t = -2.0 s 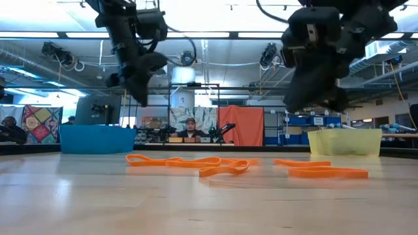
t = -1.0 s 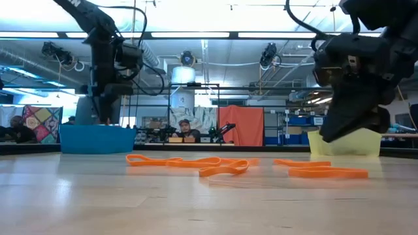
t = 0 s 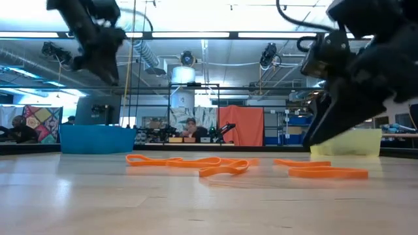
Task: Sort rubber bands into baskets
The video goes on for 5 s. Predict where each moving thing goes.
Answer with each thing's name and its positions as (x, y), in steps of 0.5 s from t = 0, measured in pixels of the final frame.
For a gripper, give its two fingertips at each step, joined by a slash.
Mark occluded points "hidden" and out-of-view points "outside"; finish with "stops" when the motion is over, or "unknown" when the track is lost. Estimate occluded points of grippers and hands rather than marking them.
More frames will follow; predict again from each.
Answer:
orange rubber band: (302, 163) (302, 163) (269, 148) (188, 120) (109, 94) (99, 114) (104, 96) (110, 91) (124, 131) hidden hidden
orange rubber band: (236, 161) (236, 161) (225, 161) stops
robot's left gripper: (112, 85)/(118, 80) (124, 58)/(129, 48) (146, 40)/(147, 30) (151, 14)/(151, 6) outside (130, 13)/(130, 7) (128, 17)/(128, 10) (129, 19)/(129, 12) (129, 24)/(130, 17) (115, 40)/(117, 34) (112, 44)/(113, 39)
robot's right gripper: (314, 141)/(305, 145) (314, 181)/(307, 177) (270, 146)/(270, 146) (200, 112)/(200, 112) (116, 90)/(116, 90) (101, 105)/(101, 105) (108, 91)/(112, 92) (109, 83)/(119, 96) (113, 92)/(124, 105) (95, 77)/(105, 92) (111, 99)/(118, 103)

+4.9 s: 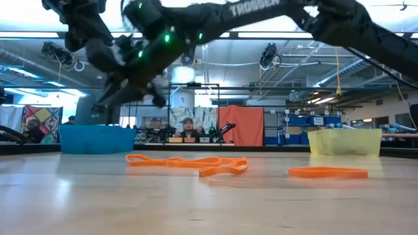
orange rubber band: (153, 161) (153, 161) (153, 161) (153, 161) (153, 161) (153, 161) (153, 161) (152, 157) (129, 135) (110, 115) (98, 116)
robot's left gripper: (113, 45)/(114, 41) (112, 43)/(113, 38) (112, 68)/(114, 64) (145, 74)/(145, 72) (151, 88)/(151, 87) (145, 114)/(145, 111) (149, 153)/(147, 144) (136, 181)/(136, 180) (128, 142)/(128, 142) (115, 104)/(115, 104) (101, 112)/(101, 112)
robot's right gripper: (98, 101)/(107, 106) (136, 83)/(136, 84) (176, 52)/(177, 52) (216, 23)/(216, 23) (231, 41)/(231, 41) (227, 78)/(227, 81) (248, 110)/(248, 111) (256, 117)/(256, 117) (246, 116)/(246, 116) (234, 105)/(234, 105) (230, 106)/(234, 111)

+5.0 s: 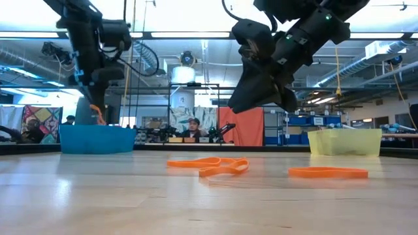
robot's left gripper: (101, 112)/(101, 112) (91, 123)/(98, 124) (95, 112)/(105, 111) (117, 96)/(123, 90) (154, 86)/(160, 76) (197, 63)/(200, 44) (195, 65)/(198, 47) (177, 88)/(181, 74) (178, 89)/(184, 74) (177, 90)/(185, 77) (185, 82)/(193, 69)
robot's right gripper: (230, 106)/(234, 111) (231, 106)/(239, 117) (230, 110)/(234, 115) (243, 173)/(243, 170) (233, 131)/(233, 131) (198, 39)/(198, 39) (202, 40)/(202, 40) (233, 135)/(233, 134) (235, 175)/(235, 170) (223, 154)/(223, 154) (215, 65)/(215, 65)

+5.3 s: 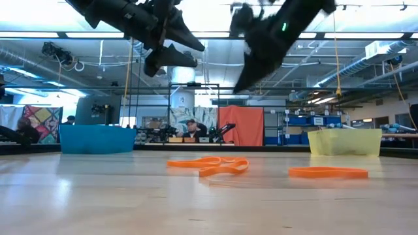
orange rubber band: (224, 159) (225, 159) (229, 144) (232, 86) (223, 64) (214, 41) (205, 44) (184, 61) (140, 93) (110, 116) hidden
robot's left gripper: (197, 65)/(204, 50) (188, 78)/(195, 65) (183, 84)/(189, 73) (190, 75)/(193, 66) (204, 49)/(203, 47) (212, 52)/(211, 51) (208, 53)/(208, 53) (189, 62)/(189, 62) (136, 99)/(136, 99) (97, 126)/(99, 126) (88, 115)/(97, 117)
robot's right gripper: (234, 88)/(234, 88) (239, 165)/(240, 164) (244, 156)/(244, 156) (231, 74)/(232, 74) (218, 31)/(218, 31) (213, 22)/(213, 22) (213, 25)/(213, 26) (219, 41)/(224, 51) (258, 99)/(262, 106) (306, 137)/(301, 141) (311, 133)/(300, 140)

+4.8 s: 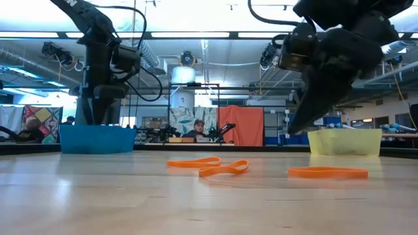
orange rubber band: (328, 172) (326, 169) (318, 166) (240, 104) (198, 9) (208, 0) (214, 0) (216, 1) (214, 5) (213, 2) (213, 1)
robot's left gripper: (91, 125)/(98, 126) (106, 92)/(115, 91) (121, 81)/(130, 78) (155, 64)/(163, 54) (194, 24)/(197, 3) outside (195, 14)/outside outside (204, 6)/outside (196, 22)/(202, 5) (203, 7)/outside
robot's right gripper: (292, 126)/(288, 133) (332, 171)/(311, 168) (307, 172)/(306, 172) (243, 106)/(243, 106) (199, 18)/(199, 18) outside outside outside outside outside outside

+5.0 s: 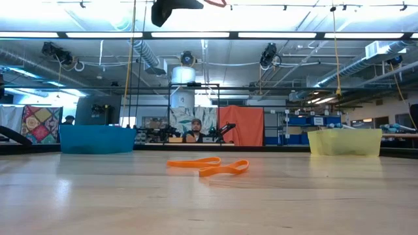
orange rubber band: (213, 1) (180, 32) (138, 75) hidden hidden hidden hidden hidden hidden hidden hidden
orange rubber band: (194, 163) (194, 163) (194, 163) (194, 163) (194, 163) (201, 159) (202, 160) (206, 110) (209, 59) (205, 56) (205, 56)
robot's left gripper: (203, 7)/outside (185, 38)/(186, 38) (126, 84)/(126, 84) (95, 107)/(97, 107) (89, 114)/(98, 116) (97, 111)/(104, 110) (112, 99)/(117, 96) (164, 64)/(162, 57) (185, 45)/(186, 35) (201, 67)/(205, 56) (205, 62)/(205, 62)
robot's right gripper: outside (203, 6)/(206, 9) (216, 57)/(222, 64) (247, 98)/(250, 108) (240, 101)/(242, 117) (196, 151)/(197, 151) (205, 170)/(205, 169) (200, 92)/(200, 92) (207, 49)/(207, 49) (206, 45)/(206, 45) (206, 46)/(206, 46)

